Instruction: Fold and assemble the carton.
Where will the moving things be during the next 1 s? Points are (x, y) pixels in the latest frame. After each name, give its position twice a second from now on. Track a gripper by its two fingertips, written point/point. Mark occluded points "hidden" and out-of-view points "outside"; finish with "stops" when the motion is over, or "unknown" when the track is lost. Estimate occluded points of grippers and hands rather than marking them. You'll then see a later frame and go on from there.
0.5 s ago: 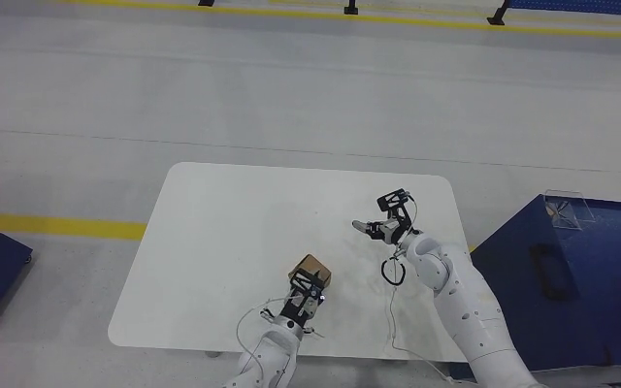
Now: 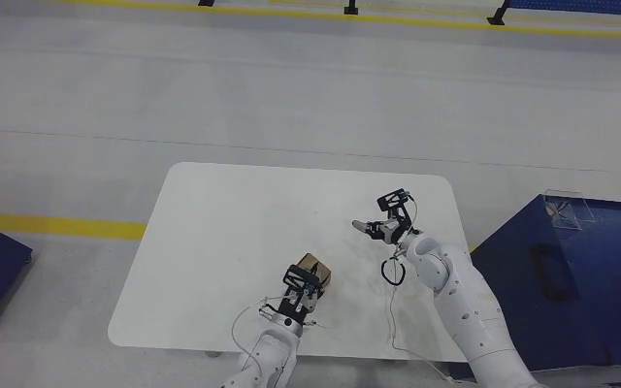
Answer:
robot's left gripper: (319, 261)/(319, 261) (303, 240)/(304, 240) (272, 238)/(327, 251)

